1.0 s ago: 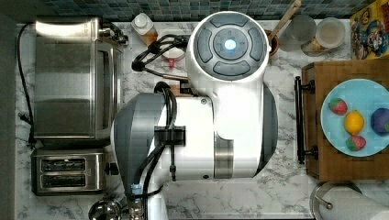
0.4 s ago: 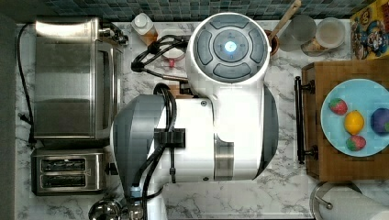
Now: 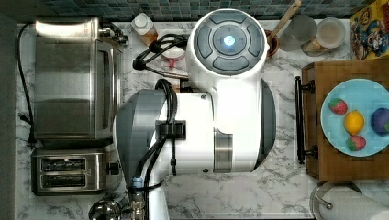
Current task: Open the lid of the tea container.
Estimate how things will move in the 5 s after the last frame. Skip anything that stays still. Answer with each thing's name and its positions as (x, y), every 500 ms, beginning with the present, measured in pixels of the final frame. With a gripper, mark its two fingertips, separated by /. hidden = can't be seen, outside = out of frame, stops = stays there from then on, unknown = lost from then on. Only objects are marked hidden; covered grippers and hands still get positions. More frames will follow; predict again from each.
gripper: (214, 91)/(207, 91) (215, 89)/(208, 89) (220, 81)/(213, 81) (230, 103)/(224, 102) (255, 118)/(246, 115) (283, 138)/(258, 126) (274, 137)/(248, 125) (265, 117)/(239, 108) (263, 120)/(239, 111) (260, 123)/(236, 115) (261, 122)/(237, 114)

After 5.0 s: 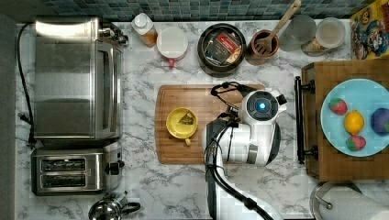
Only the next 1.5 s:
gripper: (261, 122)/(237, 114) (260, 124)/(236, 116) (257, 125)/(243, 120) (257, 125)/(246, 121)

